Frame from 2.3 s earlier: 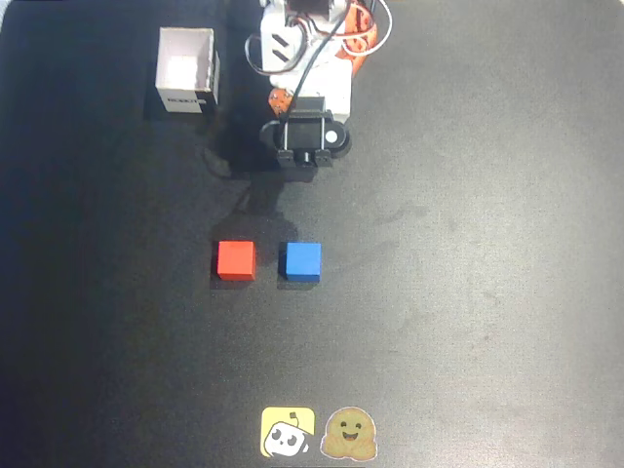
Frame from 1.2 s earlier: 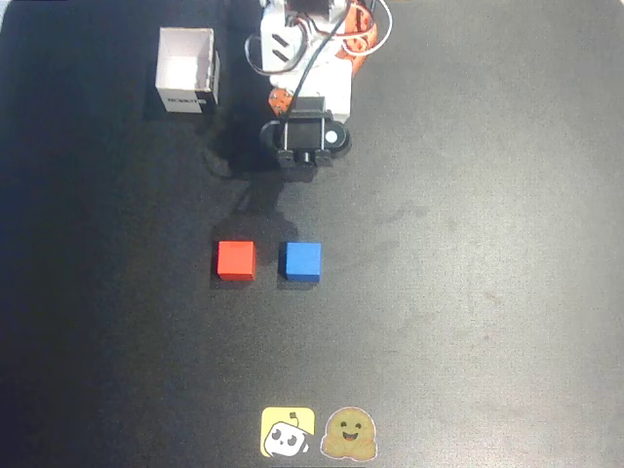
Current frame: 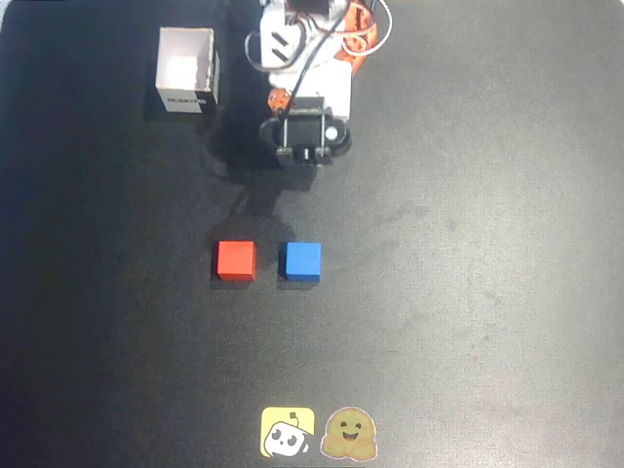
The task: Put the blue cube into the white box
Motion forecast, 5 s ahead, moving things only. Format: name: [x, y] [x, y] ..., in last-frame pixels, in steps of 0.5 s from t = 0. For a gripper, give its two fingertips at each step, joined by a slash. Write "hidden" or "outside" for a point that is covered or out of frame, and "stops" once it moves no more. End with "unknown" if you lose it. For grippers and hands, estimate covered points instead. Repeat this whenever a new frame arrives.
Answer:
gripper: [304, 174]/[304, 174] [296, 202]/[296, 202] [294, 271]/[295, 266] [304, 284]/[305, 251] [316, 289]/[317, 248] [318, 286]/[318, 238] [321, 276]/[320, 228] [323, 275]/[322, 233] [322, 272]/[322, 236] stops

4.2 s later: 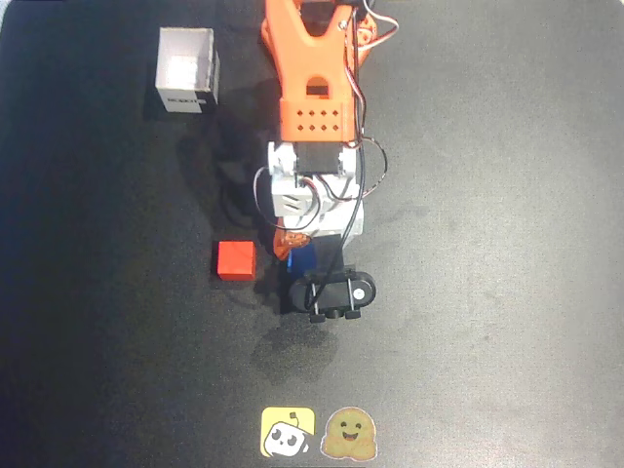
blue cube: [304, 261] [302, 261] [300, 261] [300, 262] [302, 263] [292, 258] [254, 223] [187, 125] [164, 57] [167, 49] [173, 62]
gripper: [322, 270]/[322, 235] [322, 268]/[321, 232] [318, 267]/[318, 230] [318, 272]/[318, 234] [314, 280]/[314, 241] [308, 279]/[309, 255] [270, 251]/[272, 226] [171, 148]/[184, 126] [145, 61]/[164, 45] [162, 57]/[183, 44] [172, 76]/[192, 62]

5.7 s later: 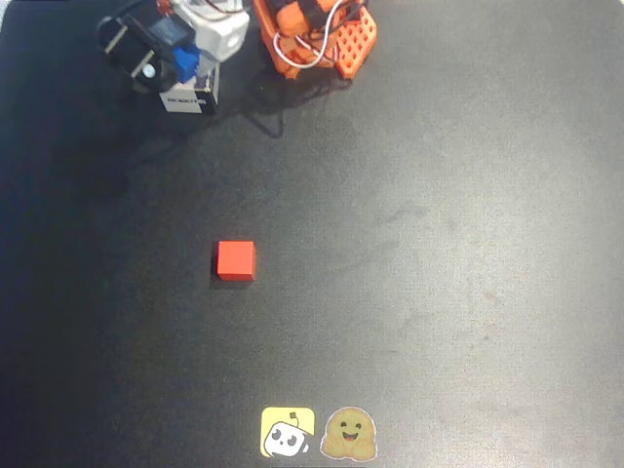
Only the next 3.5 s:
gripper: [179, 74]/[200, 62] [175, 70]/[198, 57] [163, 62]/[168, 58] [168, 122]/[168, 122] [281, 181]/[281, 181] [316, 169]/[316, 169] [314, 168]/[314, 168] [309, 168]/[309, 168]

